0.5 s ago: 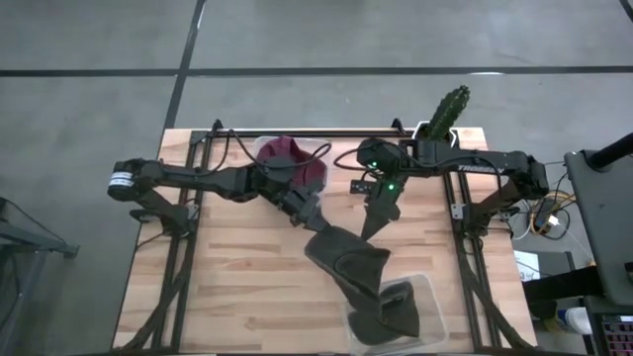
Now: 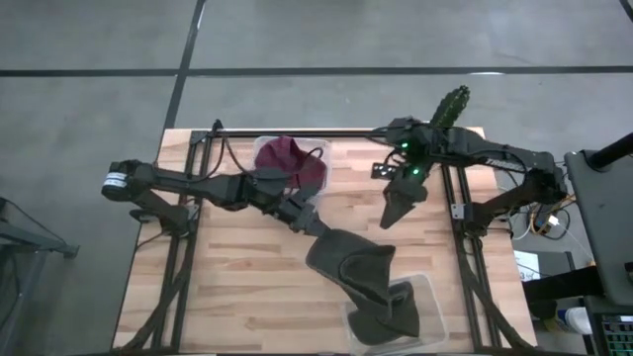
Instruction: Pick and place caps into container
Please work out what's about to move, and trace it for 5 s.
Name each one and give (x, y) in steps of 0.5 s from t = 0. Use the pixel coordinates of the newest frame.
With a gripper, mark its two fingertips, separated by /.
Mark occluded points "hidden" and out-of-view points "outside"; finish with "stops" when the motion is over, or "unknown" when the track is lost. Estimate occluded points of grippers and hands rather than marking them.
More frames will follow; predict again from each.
dark grey cap: (355, 269) (368, 283) (380, 298) (393, 312) (387, 310) stops
robot's left gripper: (335, 232)/(335, 232) (340, 228)/(340, 228) (349, 258)/(349, 259) (377, 289)/(377, 289) (375, 288)/(376, 290) (372, 278)/(376, 285) (350, 243)/(355, 250) (319, 220)/(320, 222) (277, 200)/(277, 200) (251, 190)/(251, 190) (245, 189)/(245, 189)
robot's right gripper: (383, 230)/(381, 229) (398, 188)/(392, 185) (401, 176)/(394, 172) (401, 177)/(394, 172) (401, 177)/(394, 172) (402, 178)/(395, 173) (409, 203)/(402, 198) (398, 211)/(398, 210) (380, 182)/(380, 182) (370, 188)/(370, 188) (387, 189)/(387, 189)

